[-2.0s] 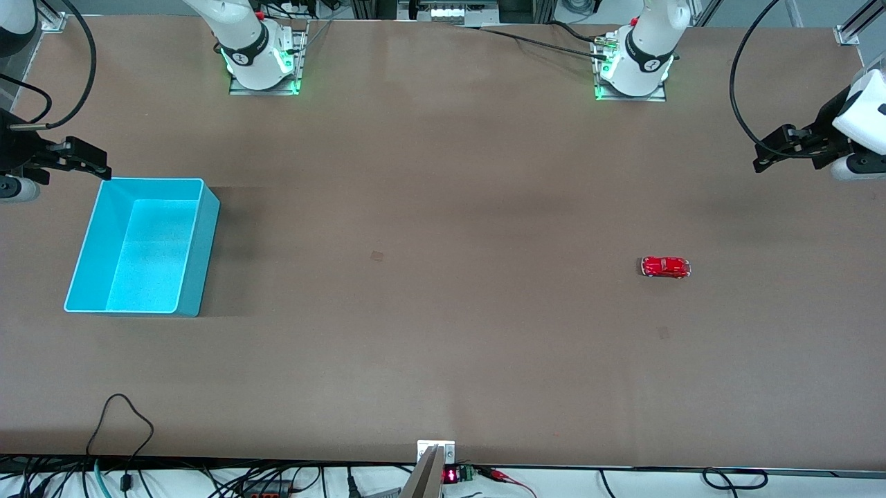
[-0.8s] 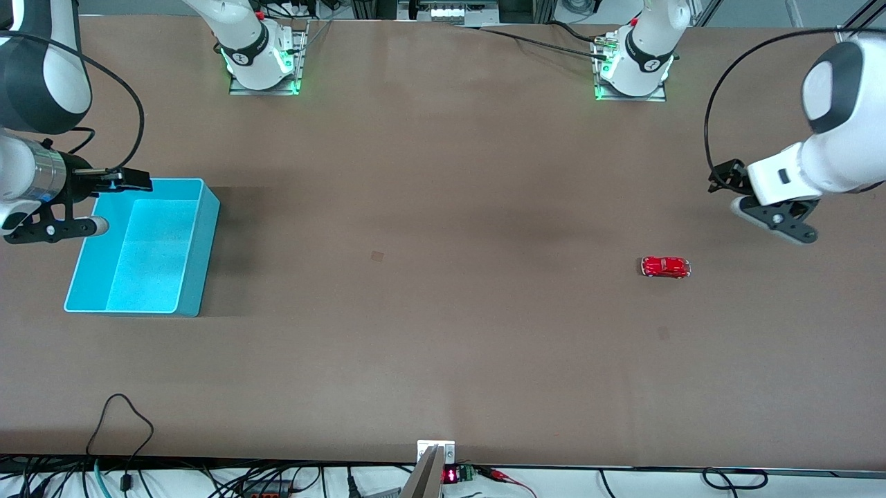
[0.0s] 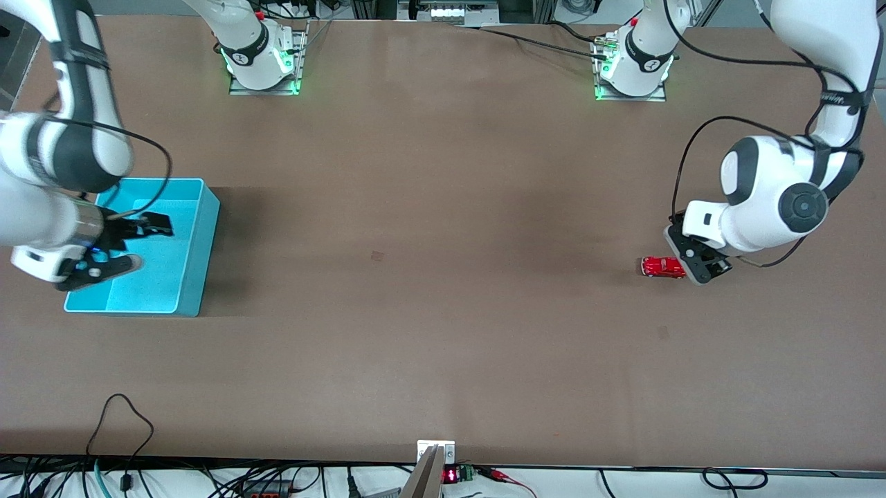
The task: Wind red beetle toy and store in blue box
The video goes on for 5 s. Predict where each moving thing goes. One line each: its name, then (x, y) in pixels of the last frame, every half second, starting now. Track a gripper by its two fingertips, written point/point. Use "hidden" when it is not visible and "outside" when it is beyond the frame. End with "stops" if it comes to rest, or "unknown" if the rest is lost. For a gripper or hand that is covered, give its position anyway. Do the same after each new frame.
red beetle toy car: (664, 267) (664, 267) (664, 267) (664, 267) (664, 267) (665, 267) (670, 267) (696, 267) (668, 268) (576, 269) (472, 269)
robot's left gripper: (671, 232)/(693, 265) (666, 248)/(677, 284) (670, 251)/(678, 286) (671, 249)/(676, 282) (673, 257)/(675, 277) (671, 260)/(673, 275) (678, 260)/(679, 275) (711, 259)/(715, 274) (713, 249)/(716, 285) (719, 255)/(719, 292) (716, 255)/(716, 293)
robot's right gripper: (126, 247)/(168, 232) (176, 275)/(201, 242) (208, 281)/(226, 246) stops

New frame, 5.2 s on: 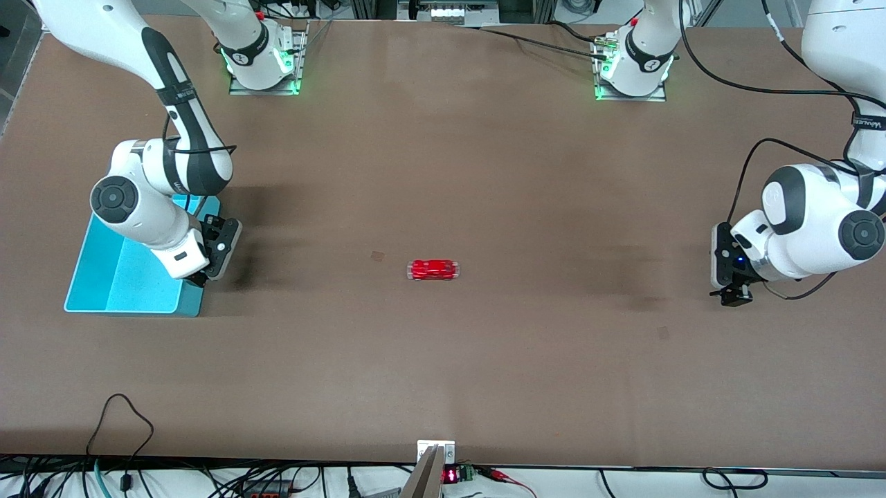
red beetle toy car: (433, 270) (401, 270) (374, 270) (374, 270) (374, 270) (374, 270) (374, 270) (375, 272) (319, 295) (185, 296) (144, 266)
robot's left gripper: (713, 255)/(713, 293) (701, 255)/(699, 293) (661, 247)/(660, 286) (630, 232)/(635, 275) (639, 228)/(663, 268) (695, 247)/(736, 276) (714, 249)/(766, 258) (782, 230)/(836, 227) (765, 202)/(819, 199) (754, 190)/(805, 187) (757, 189)/(810, 186)
robot's right gripper: (212, 278)/(227, 243) (216, 271)/(230, 235) (297, 260)/(311, 225) (356, 263)/(365, 229) (365, 277)/(373, 244) (367, 286)/(374, 253) (374, 284)/(379, 251) (373, 280)/(377, 264) (330, 300)/(341, 284) (169, 308)/(190, 300) (125, 267)/(145, 267)

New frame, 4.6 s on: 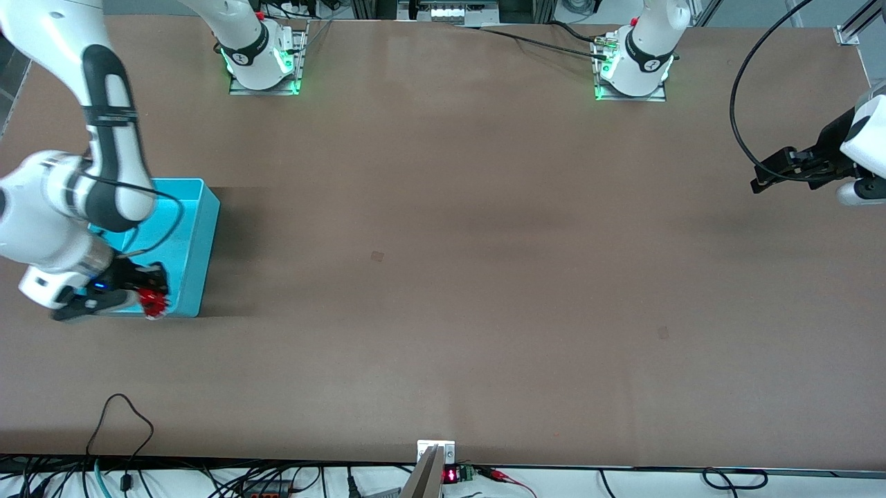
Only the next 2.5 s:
red beetle toy car: (148, 295) (143, 257) (154, 254) (163, 250) stops
robot's right gripper: (144, 297)/(165, 291) (136, 259)/(155, 260) (153, 250)/(171, 252) (127, 255)/(164, 257) (54, 228)/(103, 226) (13, 167)/(69, 162)

